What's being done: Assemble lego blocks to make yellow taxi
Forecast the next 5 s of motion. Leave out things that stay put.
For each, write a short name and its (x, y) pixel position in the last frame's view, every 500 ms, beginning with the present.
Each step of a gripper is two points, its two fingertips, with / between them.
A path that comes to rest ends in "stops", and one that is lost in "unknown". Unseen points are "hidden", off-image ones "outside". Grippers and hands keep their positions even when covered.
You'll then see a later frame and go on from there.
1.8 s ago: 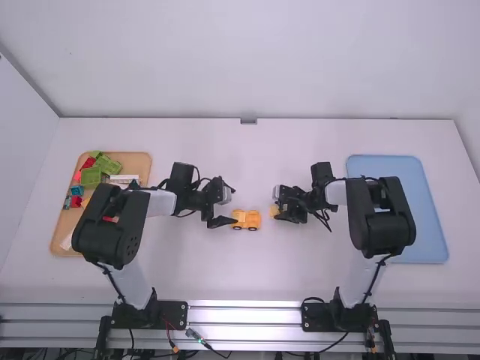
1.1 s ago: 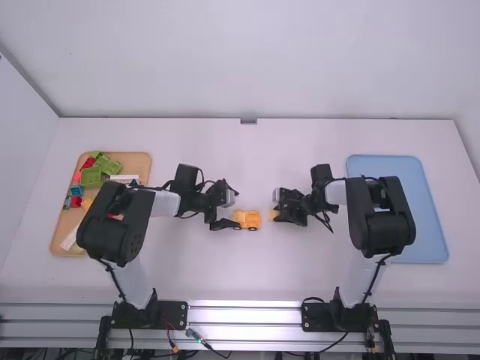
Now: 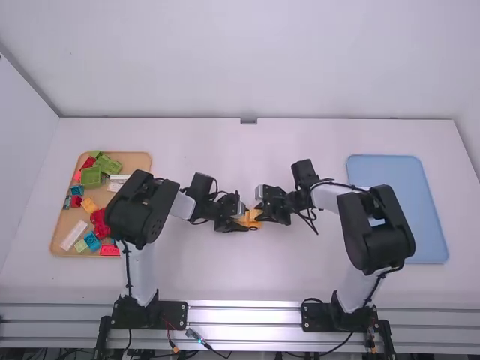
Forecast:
robot's right gripper: (256, 217)/(256, 210) (251, 217)/(252, 210) (250, 218)/(251, 211) (250, 218)/(251, 211) (251, 221)/(251, 213) (251, 224)/(252, 205) (251, 212)/(251, 212) (249, 220)/(249, 220) (253, 221)/(253, 221) (248, 208)/(248, 208) (250, 211)/(250, 211)

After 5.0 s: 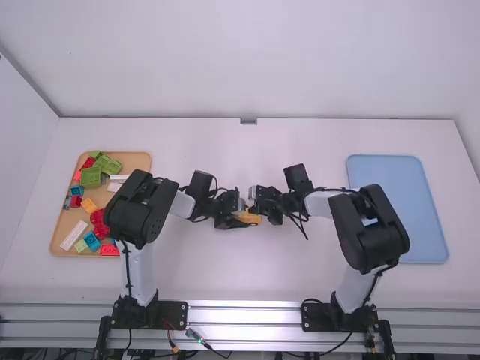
robot's left gripper: (247, 209)/(247, 224) (247, 209)/(247, 224) (247, 209)/(247, 224) (247, 208)/(247, 224) (247, 203)/(247, 230) (234, 196)/(238, 223) (177, 172)/(198, 190) (102, 199)/(131, 185) (78, 206)/(103, 186) (84, 209)/(103, 194) (88, 210)/(99, 200)
robot's right gripper: (250, 211)/(250, 211) (249, 212)/(249, 212) (248, 211)/(248, 211) (263, 208)/(272, 183) (275, 204)/(293, 183) (275, 204)/(294, 183) (275, 202)/(294, 181) stops

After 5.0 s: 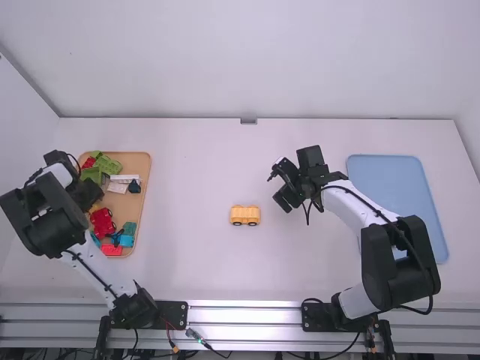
yellow lego brick: (91, 205) (94, 205) hidden (209, 208) (209, 211) (209, 215) stops
robot's left gripper: (88, 210)/(99, 200) (90, 207)/(93, 205) (104, 182)/(109, 180) (188, 201)/(191, 206) (203, 211)/(204, 216) (206, 211)/(205, 216) (208, 203)/(205, 227) (209, 201)/(207, 228) (206, 196)/(205, 224) (210, 196)/(211, 225) (209, 202)/(211, 229)
robot's right gripper: (276, 199)/(295, 178) (276, 199)/(295, 178) (276, 199)/(295, 178) (276, 200)/(295, 179) (277, 202)/(295, 181) (277, 202)/(295, 181) (277, 202)/(295, 181) (277, 201)/(295, 180) (270, 201)/(285, 177) (260, 214)/(270, 188) (257, 221)/(263, 193)

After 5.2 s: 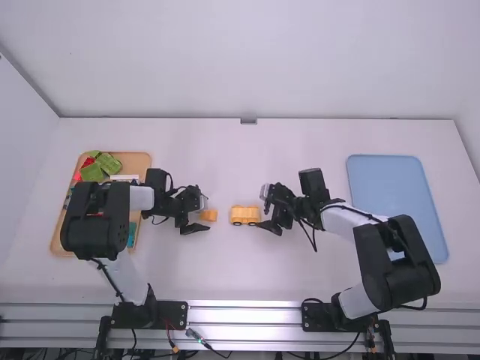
yellow lego brick: (209, 215) (209, 215) (209, 215) (209, 214) (209, 212) (210, 208) (211, 206) (213, 205) (216, 204) (221, 205) (228, 207)
robot's left gripper: (208, 200)/(209, 228) (208, 199)/(208, 225) (209, 203)/(209, 223) (209, 209)/(209, 219) (209, 212)/(209, 217) (210, 204)/(210, 209) (211, 203)/(211, 209) (211, 201)/(211, 206) (218, 201)/(218, 206) (218, 202)/(218, 207) (225, 203)/(225, 208)
robot's right gripper: (256, 223)/(263, 195) (256, 226)/(261, 197) (257, 226)/(263, 198) (257, 227)/(263, 199) (258, 230)/(264, 202) (258, 231)/(264, 202) (251, 223)/(253, 196) (247, 229)/(248, 201) (243, 225)/(245, 199) (250, 226)/(253, 200) (249, 221)/(250, 209)

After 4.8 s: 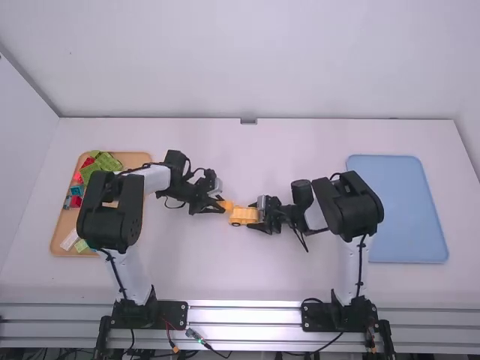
yellow lego brick: (224, 206) (234, 208) (239, 210) (240, 211) (239, 210) (239, 211) (239, 211) (239, 212) (239, 214) (239, 212) (239, 209)
robot's left gripper: (224, 203)/(224, 209) (232, 202)/(232, 208) (241, 206)/(241, 212) (240, 208)/(241, 214) (240, 206)/(240, 212) (239, 208)/(240, 214) (241, 209)/(242, 215) (239, 210)/(240, 215) (241, 214)/(241, 220) (237, 210)/(238, 216) (237, 209)/(238, 215)

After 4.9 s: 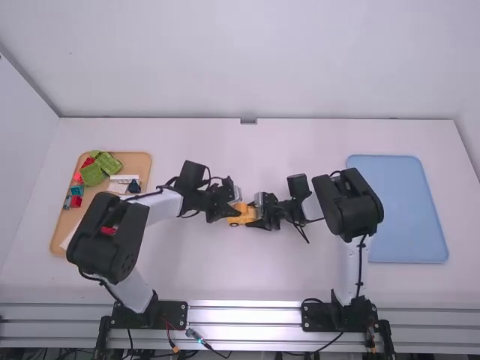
robot's left gripper: (238, 205)/(239, 211) (239, 209)/(240, 214) (241, 210)/(242, 216) (244, 210)/(245, 216) (244, 210)/(244, 216) (244, 210)/(244, 216) (243, 210)/(244, 219) (241, 212)/(242, 222) (235, 203)/(237, 222) (206, 188)/(209, 215) (200, 185)/(203, 213)
robot's right gripper: (247, 223)/(247, 208) (247, 223)/(247, 208) (247, 224)/(246, 209) (248, 223)/(248, 208) (248, 223)/(248, 208) (248, 223)/(248, 208) (247, 223)/(247, 209) (246, 224)/(246, 209) (246, 224)/(246, 209) (247, 230)/(246, 203) (237, 223)/(237, 210)

